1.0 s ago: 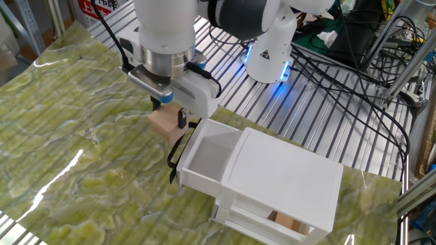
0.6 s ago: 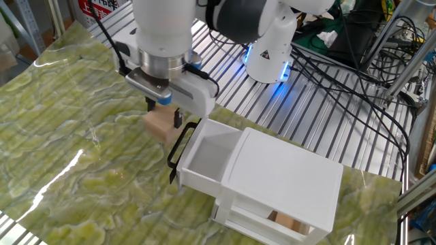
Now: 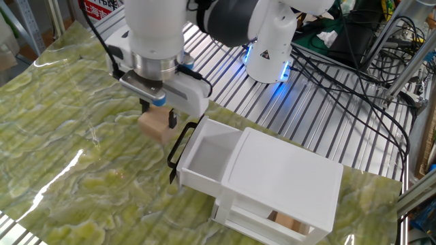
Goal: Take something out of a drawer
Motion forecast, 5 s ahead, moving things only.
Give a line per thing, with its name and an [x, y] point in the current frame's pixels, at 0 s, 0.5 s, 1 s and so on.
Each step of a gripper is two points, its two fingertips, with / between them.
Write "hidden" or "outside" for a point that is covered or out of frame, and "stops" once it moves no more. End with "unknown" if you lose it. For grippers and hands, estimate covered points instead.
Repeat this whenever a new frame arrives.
wooden cube: [157, 125] [152, 130] [148, 135] [145, 143] [144, 149] [141, 155] [140, 159] [139, 163] [138, 169] stops
gripper: [149, 114]/[170, 125] [142, 118]/[164, 128] [138, 124]/[159, 133] [136, 131]/[157, 140] [134, 140]/[155, 148] [132, 146]/[153, 155] [131, 151]/[151, 159] [130, 154]/[150, 164] [130, 154]/[150, 164] [125, 152]/[154, 166] [126, 146]/[155, 161]

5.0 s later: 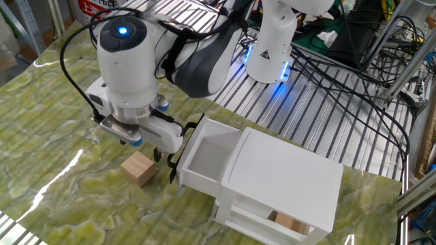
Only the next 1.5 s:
gripper: [126, 145]/[156, 160] [131, 134]/[162, 148] [146, 122]/[179, 137] [157, 115]/[191, 130]

